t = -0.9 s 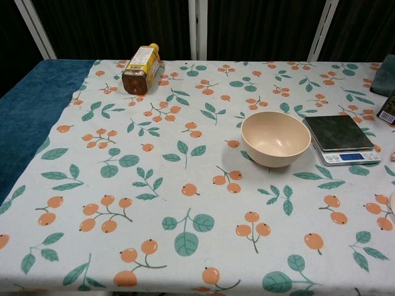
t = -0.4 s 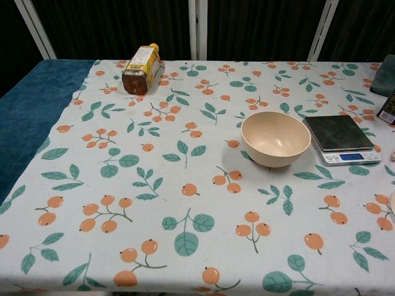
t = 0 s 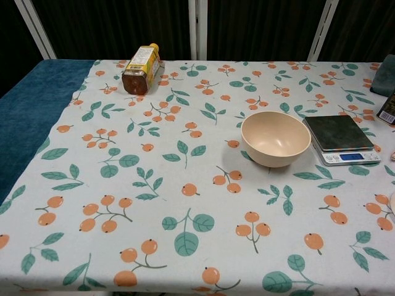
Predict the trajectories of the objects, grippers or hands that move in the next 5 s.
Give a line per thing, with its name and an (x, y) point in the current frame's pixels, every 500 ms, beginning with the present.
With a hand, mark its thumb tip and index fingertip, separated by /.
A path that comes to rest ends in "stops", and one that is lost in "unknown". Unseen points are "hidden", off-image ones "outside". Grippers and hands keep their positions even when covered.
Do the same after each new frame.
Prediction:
small pink sausage: (394, 155) (394, 155) (394, 155) (394, 155) (394, 155) (394, 155) hidden hidden (359, 122) (340, 128) (332, 126)
five-fingered robot hand: outside outside outside (394, 149)/(386, 135) (394, 153)/(388, 143) (394, 157)/(392, 150) (394, 157)/(394, 153) (394, 149)/(394, 145) (357, 134)/(353, 127) (358, 139)/(333, 125) (360, 134)/(318, 109)

